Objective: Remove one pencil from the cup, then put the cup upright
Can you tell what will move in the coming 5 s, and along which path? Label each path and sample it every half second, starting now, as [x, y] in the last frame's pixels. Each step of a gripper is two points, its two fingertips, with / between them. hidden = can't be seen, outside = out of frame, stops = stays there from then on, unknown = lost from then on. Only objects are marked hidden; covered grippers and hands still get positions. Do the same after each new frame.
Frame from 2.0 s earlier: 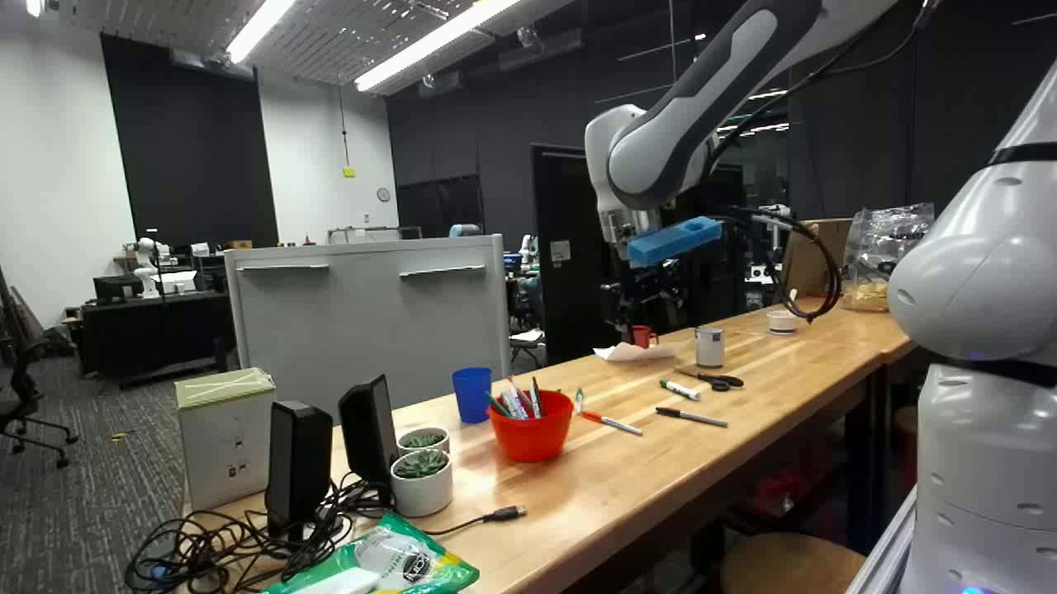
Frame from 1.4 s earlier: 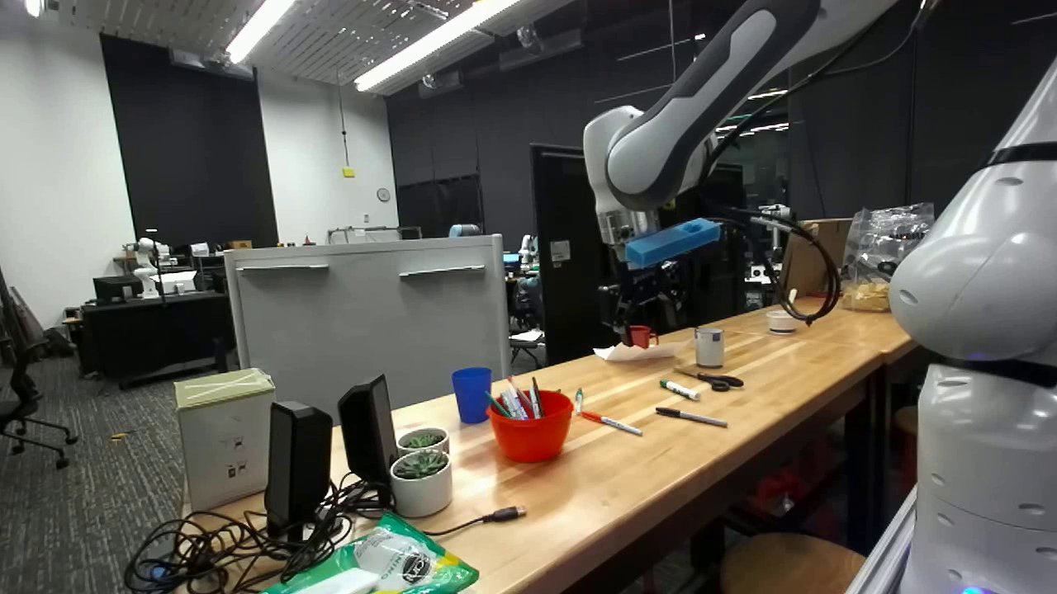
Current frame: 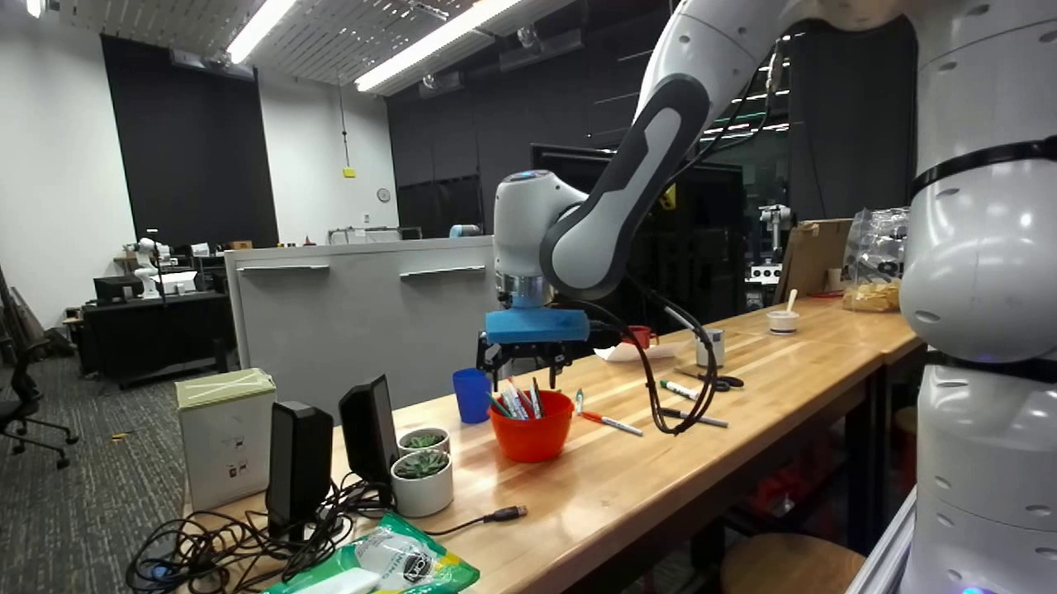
gripper: [549, 386]/[498, 389] [525, 398]/[475, 400] [519, 400]/[470, 402] [510, 402]/[479, 404] [499, 402]/[489, 403] [501, 396]/[490, 396] [495, 376]/[485, 376] [495, 378]/[486, 378] [513, 385]/[482, 386] [525, 397]/[484, 399] [506, 403]/[494, 403]

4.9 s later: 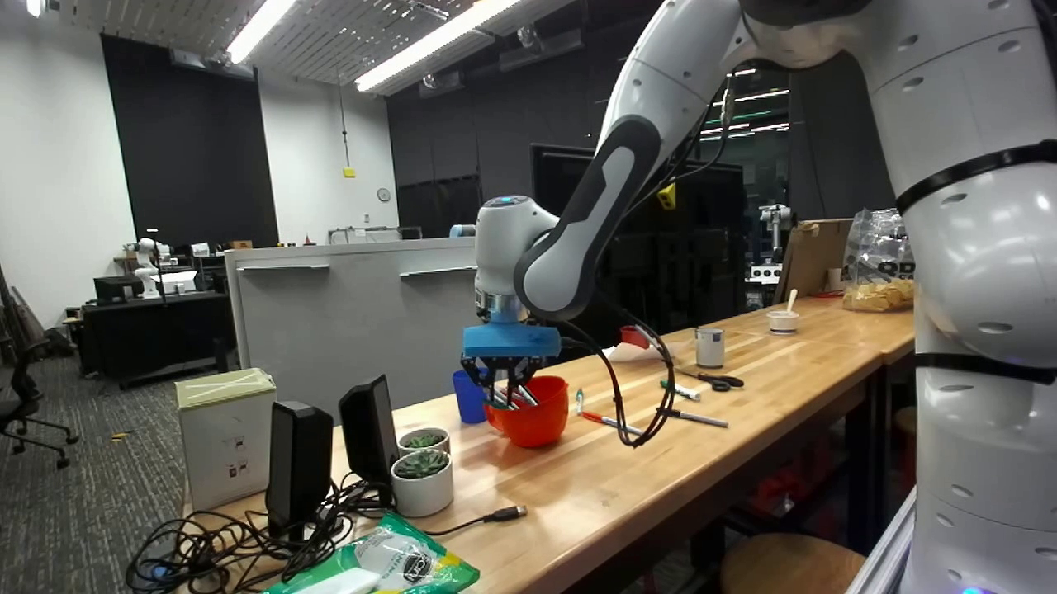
gripper: [508, 402]/[492, 403] [500, 404]/[499, 404] [508, 403]/[489, 404] [519, 393]/[473, 393] [522, 392]/[471, 392] [522, 393]/[471, 394] [524, 399]/[473, 401] [524, 404]/[473, 406] [520, 401]/[470, 402] [523, 402]/[477, 403] [509, 403]/[487, 403]

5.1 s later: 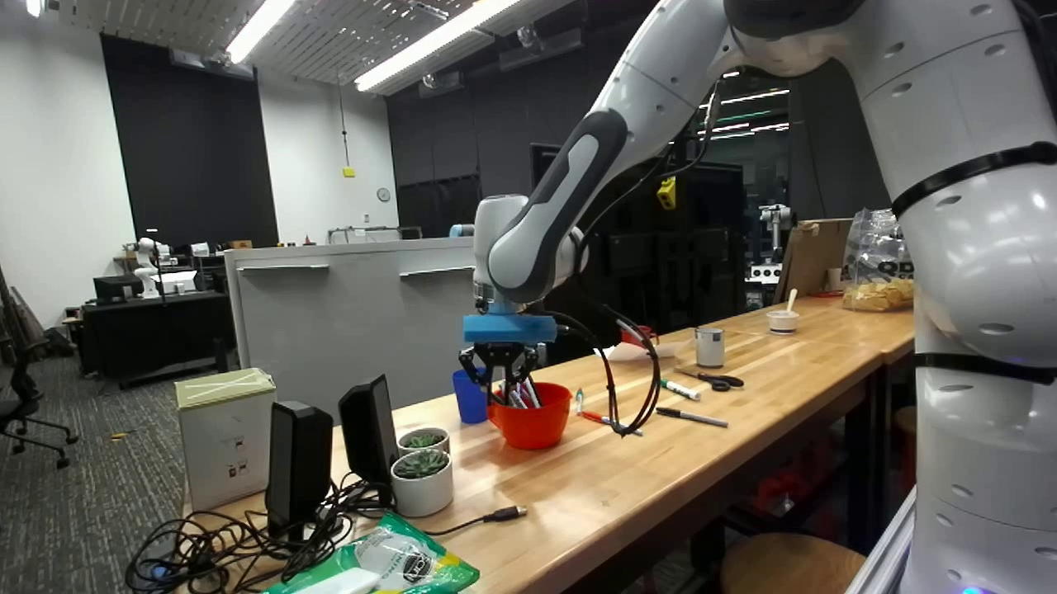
green pencil: [537, 403] [538, 403] [538, 403] [538, 403] [538, 403] [538, 403] [539, 402] [540, 401] [527, 401] [516, 396] [508, 389]
gripper: [505, 403]/[490, 404] [493, 402]/[491, 402] [499, 392]/[478, 394] [518, 377]/[474, 381] [534, 386]/[488, 391] [539, 390]/[493, 395] [540, 391]/[493, 395] [531, 399]/[506, 402] [519, 408]/[513, 408] [506, 415]/[501, 415] [501, 395]/[496, 395]

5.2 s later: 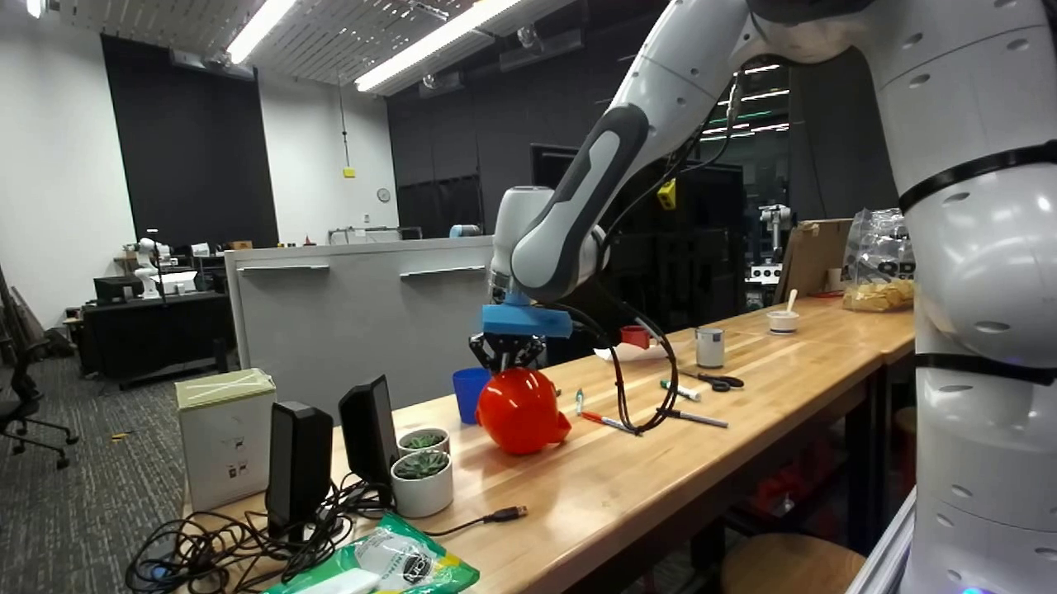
green pencil: [505, 386] [502, 369] [499, 352] [513, 325] [539, 304] [586, 309] [616, 331] [634, 373] [648, 410] [640, 418] [633, 424]
gripper: [502, 388]/[497, 388] [499, 371]/[494, 371] [498, 339]/[493, 339] [498, 302]/[494, 302] [537, 281]/[532, 281] [588, 287]/[584, 288] [611, 307]/[608, 308] [651, 352]/[648, 354] [640, 394]/[636, 395] [628, 399]/[609, 405] [612, 375]/[572, 386]

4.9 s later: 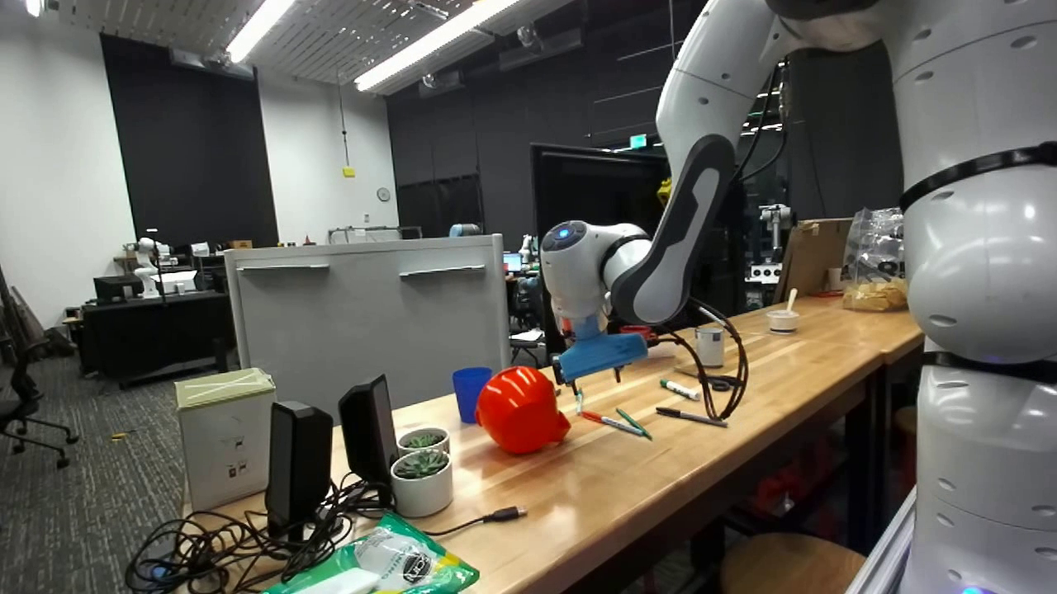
gripper: [615, 380]/[577, 392] [602, 350]/[558, 359] [590, 336]/[542, 344] [586, 332]/[537, 340] [585, 334]/[536, 341] [577, 350]/[527, 353] [551, 353]/[505, 350] [540, 352]/[499, 349] [545, 365]/[507, 363] [549, 382]/[517, 381] [545, 386]/[534, 386]

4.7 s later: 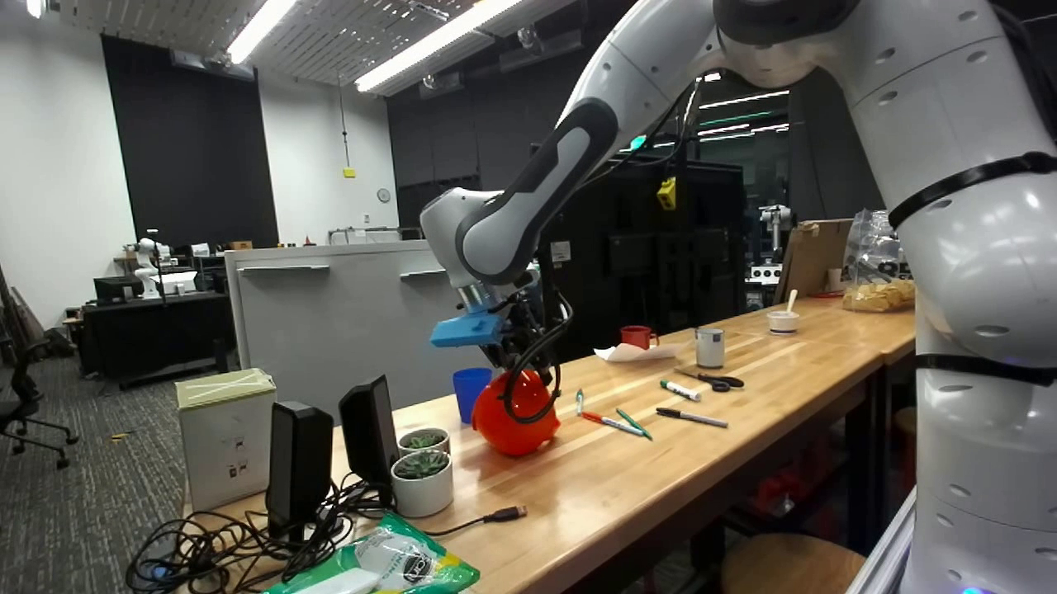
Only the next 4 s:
gripper: [548, 383]/[523, 383] [543, 389]/[539, 390] [555, 404]/[554, 405] [563, 402]/[549, 403] [553, 363]/[514, 366] [540, 352]/[487, 360] [540, 350]/[489, 359] [560, 342]/[516, 360] [613, 306]/[583, 325]

